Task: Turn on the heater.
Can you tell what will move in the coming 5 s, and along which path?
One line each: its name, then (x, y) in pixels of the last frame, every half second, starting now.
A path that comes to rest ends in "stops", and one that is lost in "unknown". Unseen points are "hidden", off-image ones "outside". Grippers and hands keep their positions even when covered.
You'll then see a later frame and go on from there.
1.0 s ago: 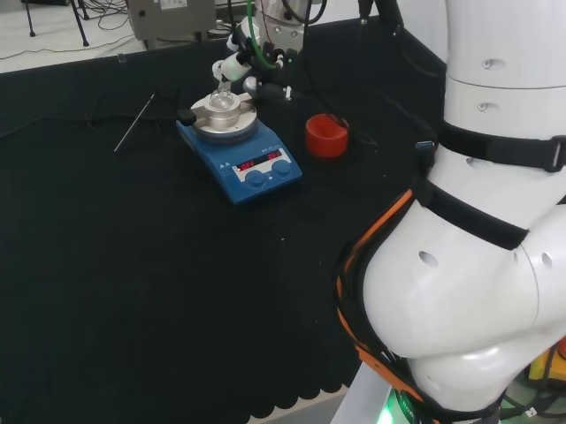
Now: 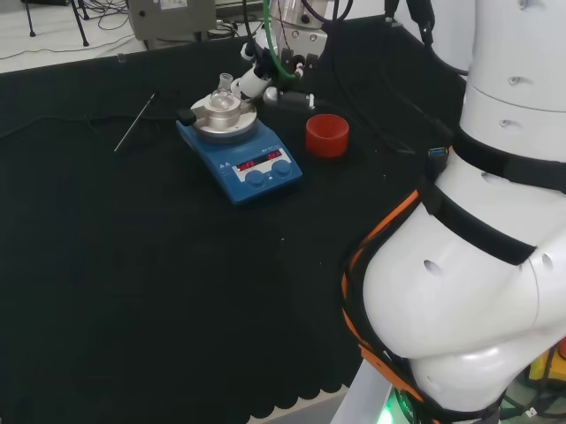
robot's hand: (242, 77) (258, 107) (276, 135) (282, 154) (283, 161) (282, 158) (284, 159) (283, 167) (281, 169) stops

